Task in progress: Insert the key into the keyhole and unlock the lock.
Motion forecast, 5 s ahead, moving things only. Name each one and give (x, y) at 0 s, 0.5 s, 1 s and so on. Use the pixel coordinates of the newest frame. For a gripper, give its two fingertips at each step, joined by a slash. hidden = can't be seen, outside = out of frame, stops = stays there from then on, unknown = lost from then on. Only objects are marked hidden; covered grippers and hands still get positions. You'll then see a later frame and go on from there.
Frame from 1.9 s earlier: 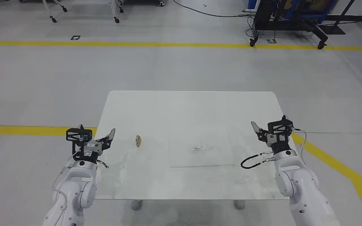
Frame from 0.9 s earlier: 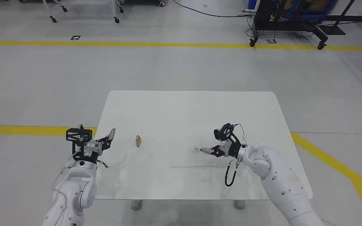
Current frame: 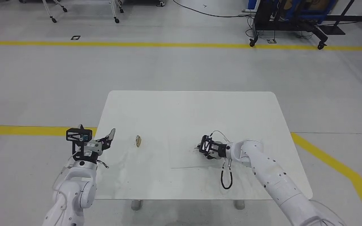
small silver key: (197, 148) (199, 142) (200, 139) (201, 134) (195, 129) (187, 129) (185, 132) (183, 135) (183, 137) (182, 138) (179, 131)
white sheet of paper: (201, 146) (202, 141) (209, 141) (213, 141) stops
robot's left gripper: (81, 126)/(118, 130) (81, 126)/(118, 130) (81, 126)/(118, 130) (119, 120)/(148, 125) (138, 124)/(151, 120) (175, 132)/(164, 118) (180, 131)/(184, 133) (179, 130)/(184, 133) (181, 132)/(185, 134) (184, 136)/(184, 136) (178, 129)/(178, 129)
robot's right gripper: (198, 149)/(198, 149) (199, 143)/(199, 142) (202, 138)/(202, 138) (200, 131)/(200, 131) (198, 134)/(198, 133) (187, 128)/(187, 128) (185, 136)/(185, 135) (184, 136)/(184, 136) (183, 140)/(183, 140) (183, 140)/(183, 140) (188, 142)/(185, 137)

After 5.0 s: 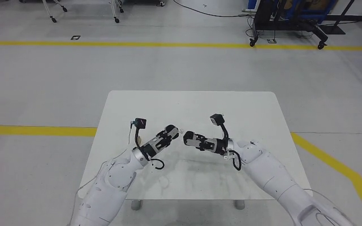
small silver key: (179, 131) (184, 134) (185, 138) (187, 140) (188, 139) (190, 139) (193, 138) (197, 137) stops
robot's left gripper: (178, 129)/(178, 129) (182, 131)/(182, 131) (185, 135)/(185, 135) (187, 137)/(187, 137) (175, 129)/(180, 131) (170, 128)/(177, 132) (157, 111)/(171, 122) (144, 110)/(163, 120) (126, 130)/(146, 152) (133, 142)/(144, 151) (134, 138)/(144, 144)
robot's right gripper: (188, 142)/(185, 137) (197, 135)/(194, 129) (189, 136)/(188, 135) (188, 138)/(188, 138) (192, 135)/(192, 135) (196, 133)/(196, 133) (201, 134)/(200, 134) stops

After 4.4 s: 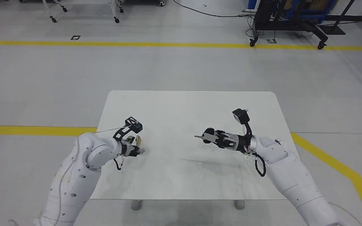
small silver key: (199, 137) (199, 137) (199, 137) (199, 137) (196, 136) (195, 135) (188, 126) (179, 115) (170, 103) (167, 100) (166, 98)
brass padlock: (139, 141) (139, 138) (140, 136) (141, 132) (150, 131) (157, 129) (159, 125) (161, 121) (163, 118) (160, 118) (157, 120)
robot's left gripper: (132, 141)/(146, 153) (133, 138)/(144, 145) (140, 139)/(140, 139) (140, 131)/(141, 131) (148, 131)/(148, 131) (155, 126)/(155, 126) (163, 113)/(163, 112) (157, 111)/(157, 111) (160, 115)/(160, 115) stops
robot's right gripper: (203, 135)/(202, 135) (203, 135)/(202, 135) (203, 135)/(202, 135) (203, 135)/(202, 135) (200, 135)/(200, 134) (199, 134)/(199, 133) (185, 115)/(185, 115) (179, 103)/(179, 103) (174, 100)/(174, 99) (168, 102)/(168, 102) (165, 104)/(165, 104)

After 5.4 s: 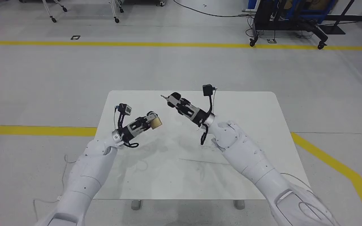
small silver key: (165, 97) (170, 98) (175, 99) (180, 99) (179, 108) (179, 116) (177, 116) (176, 117) (176, 115) (175, 113) (173, 112)
brass padlock: (154, 121) (161, 120) (167, 119) (173, 118) (171, 115) (170, 112) (169, 112) (169, 112) (170, 112) (171, 111) (168, 109)
robot's left gripper: (157, 114)/(157, 114) (160, 115)/(160, 114) (177, 114)/(177, 113) (178, 114)/(177, 114) (173, 107)/(173, 107) (172, 108)/(172, 107) (172, 108)/(172, 108) (171, 108)/(171, 107) (172, 108)/(172, 108) (171, 107)/(171, 107) (170, 104)/(170, 104)
robot's right gripper: (169, 97)/(169, 96) (173, 94)/(173, 94) (184, 96)/(184, 96) (184, 99)/(184, 99) (185, 112)/(185, 112) (182, 115)/(182, 115) (180, 116)/(180, 116) (178, 116)/(178, 116) (178, 115)/(178, 115) (178, 109)/(181, 116) (186, 101)/(181, 122)

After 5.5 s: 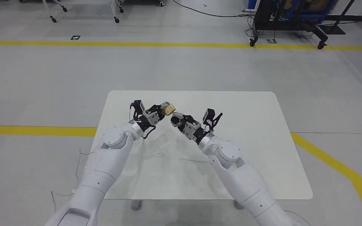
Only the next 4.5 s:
small silver key: (173, 112) (174, 111) (177, 109) (180, 108) (179, 109) (180, 110) (190, 125) (196, 137) (195, 140) (194, 143)
brass padlock: (168, 108) (170, 108) (172, 105) (174, 103) (173, 104) (174, 105) (187, 120) (194, 131) (195, 134) (195, 136)
robot's left gripper: (170, 103)/(170, 103) (172, 103)/(172, 103) (174, 103)/(174, 103) (173, 102)/(173, 102) (171, 101)/(171, 101) (171, 101)/(171, 101) (183, 112)/(183, 112) (194, 138)/(194, 138) (188, 139)/(197, 130) (162, 108)/(168, 93)
robot's right gripper: (175, 112)/(173, 116) (177, 111)/(176, 111) (181, 107)/(181, 107) (180, 108)/(180, 108) (182, 106)/(178, 111) (184, 104)/(175, 119) (209, 90)/(195, 114) stops

